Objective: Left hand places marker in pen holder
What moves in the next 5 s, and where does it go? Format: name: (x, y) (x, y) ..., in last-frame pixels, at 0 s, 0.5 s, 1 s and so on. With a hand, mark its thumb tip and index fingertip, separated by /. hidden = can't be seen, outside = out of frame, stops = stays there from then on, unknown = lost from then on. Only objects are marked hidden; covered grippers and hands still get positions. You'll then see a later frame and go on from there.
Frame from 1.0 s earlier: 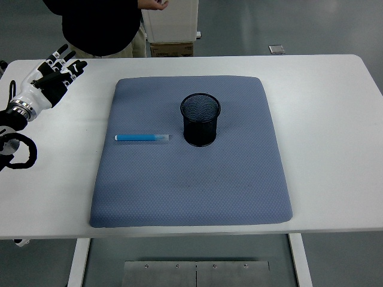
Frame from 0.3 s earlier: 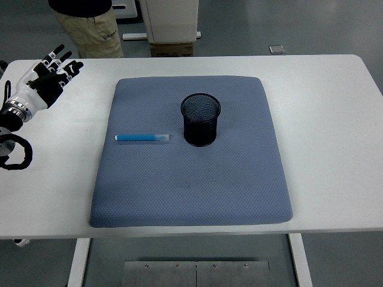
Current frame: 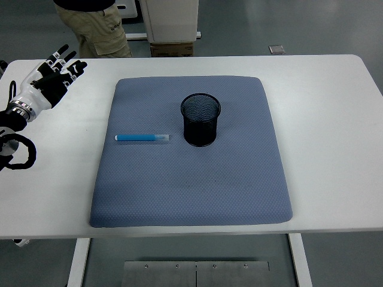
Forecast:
black and white robot hand: (86, 64)/(68, 45) (115, 88)/(101, 65) (147, 91)/(146, 53) (151, 118)/(165, 79) (144, 140)/(169, 103) (134, 153)/(164, 120) (140, 158)/(172, 126) (148, 158)/(176, 135) (149, 151)/(171, 137) (149, 146)/(165, 139) (149, 143)/(162, 139)

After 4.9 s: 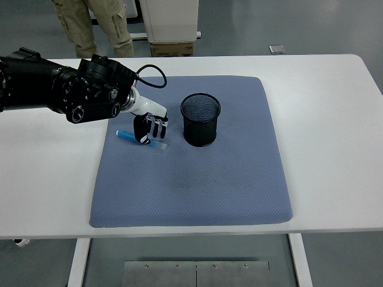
blue marker: (142, 140) (141, 141) (141, 141) (140, 141) (140, 135) (143, 111) (166, 94) (195, 91) (220, 96) (216, 105) (198, 122)
black and white robot hand: (149, 143)/(162, 138) (148, 146)/(160, 143) (145, 148)/(157, 144) (144, 147)/(156, 144) (145, 141)/(155, 138) (149, 117)/(160, 113) (172, 99)/(184, 94) (199, 95)/(212, 87) (221, 99)/(235, 88) (220, 102)/(236, 81) (193, 90)/(208, 40)

